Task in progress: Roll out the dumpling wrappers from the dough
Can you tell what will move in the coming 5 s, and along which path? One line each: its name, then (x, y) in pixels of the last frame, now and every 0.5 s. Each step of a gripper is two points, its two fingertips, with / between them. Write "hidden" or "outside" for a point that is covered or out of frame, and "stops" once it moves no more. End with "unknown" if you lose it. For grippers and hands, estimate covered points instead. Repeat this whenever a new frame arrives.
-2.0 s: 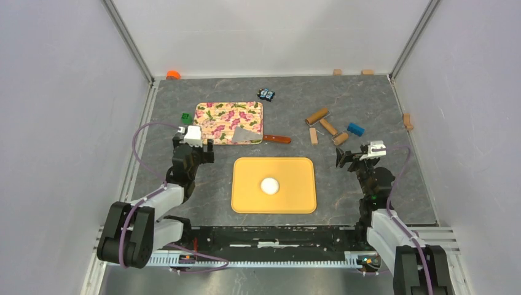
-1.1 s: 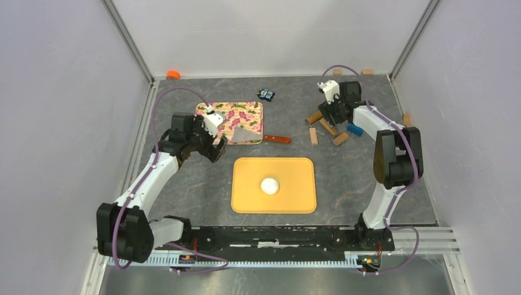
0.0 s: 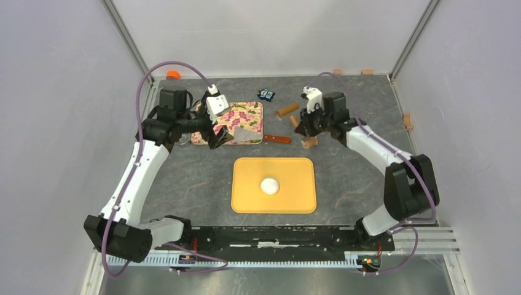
wooden double-ended roller: (297, 125) (264, 147) (261, 149) (260, 151) (256, 144) (254, 143) (256, 146) (257, 145) (256, 146) (244, 144) (243, 147)
robot's left gripper: (224, 115)/(234, 137) (255, 130)/(247, 154) (240, 134)/(232, 150) (242, 135)/(235, 151) (240, 127)/(234, 143) (242, 131)/(233, 149) (248, 134)/(240, 146) (244, 139)/(243, 140) (243, 147)/(242, 149) (234, 147)/(234, 149) (237, 148)/(238, 150)
robot's right gripper: (298, 129)/(301, 127) (248, 155)/(249, 153) (241, 155)/(243, 154) (241, 157)/(243, 156) (237, 148)/(239, 147) (242, 146)/(244, 146) (242, 147)/(244, 148) (244, 144)/(246, 145) (245, 149)/(250, 149) (252, 145)/(260, 141) (256, 159)/(261, 139)

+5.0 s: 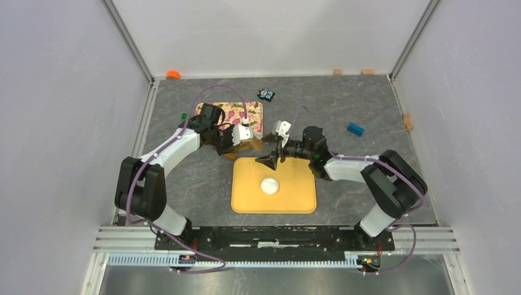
wooden double-ended roller: (243, 147) (243, 147) (243, 147) (244, 147) (266, 152) (281, 176) (281, 192) (282, 194) (279, 193) (282, 198) (282, 198)
robot's left gripper: (238, 148)/(238, 150) (238, 149)/(239, 151) (238, 149)/(239, 151) (237, 142)/(239, 155) (225, 116)/(232, 137) (233, 145)/(240, 159) (244, 156)/(250, 170) (250, 158)/(251, 160) stops
robot's right gripper: (256, 159)/(261, 139) (242, 150)/(244, 139) (241, 150)/(243, 141) (242, 149)/(243, 143) (261, 137)/(263, 130) (280, 186)/(279, 178) (282, 195)/(280, 187) (279, 197)/(277, 189) (280, 200)/(277, 193) (281, 204)/(279, 196) (278, 201)/(276, 193)

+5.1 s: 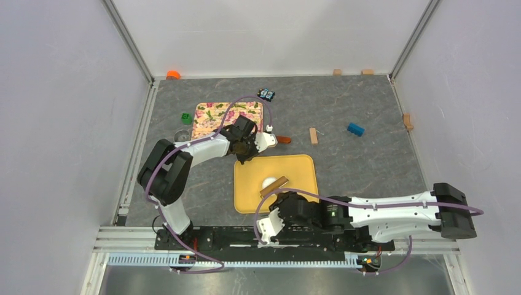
wooden double-ended roller: (282, 198) (285, 203) (287, 207) (286, 203) (284, 200) (284, 197) (286, 195) (292, 199) (286, 195) (273, 185) (280, 185)
robot's right gripper: (281, 203)/(278, 196) (278, 200)/(276, 193) (287, 207)/(285, 199) (285, 204)/(282, 196) (280, 200)/(278, 193) (289, 202)/(286, 194) (284, 196)/(281, 189) (290, 198)/(287, 191) (284, 194)/(281, 186) (273, 182)/(270, 174) (281, 187)/(278, 179)

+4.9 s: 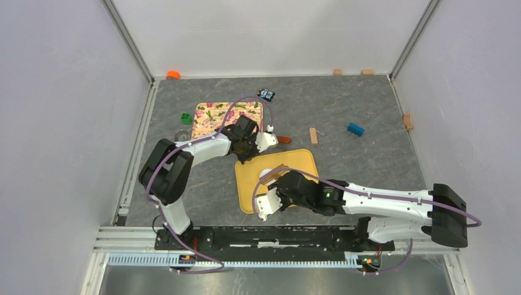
robot's right gripper: (281, 186)/(278, 179) (278, 186)/(276, 178) (275, 184)/(272, 177) (275, 186)/(272, 179) (277, 190)/(275, 183) (279, 194)/(276, 187) (278, 195)/(276, 188) (274, 192)/(272, 185) (273, 190)/(271, 182) (274, 192)/(272, 185) (274, 196)/(272, 188)

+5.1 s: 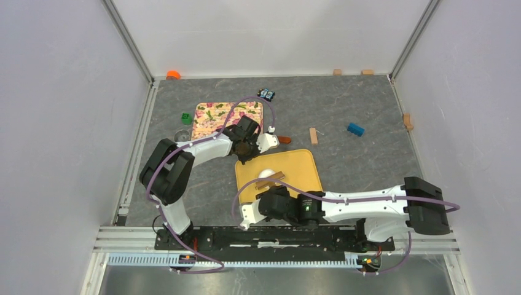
robot's right gripper: (274, 196)/(273, 188) (273, 194)/(271, 187) (269, 188)/(267, 180) (272, 192)/(270, 184) (272, 195)/(270, 187) (266, 185)/(265, 178) (270, 190)/(268, 183) (271, 194)/(269, 187) (268, 190)/(266, 182) (268, 188)/(266, 181) (272, 195)/(271, 188)

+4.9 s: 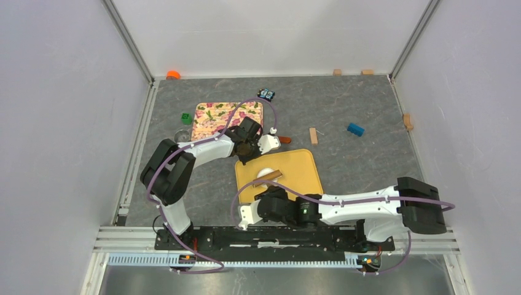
robot's right gripper: (272, 196)/(271, 189) (269, 188)/(267, 181) (272, 191)/(270, 184) (270, 190)/(268, 182) (268, 186)/(266, 179) (274, 193)/(272, 186) stops

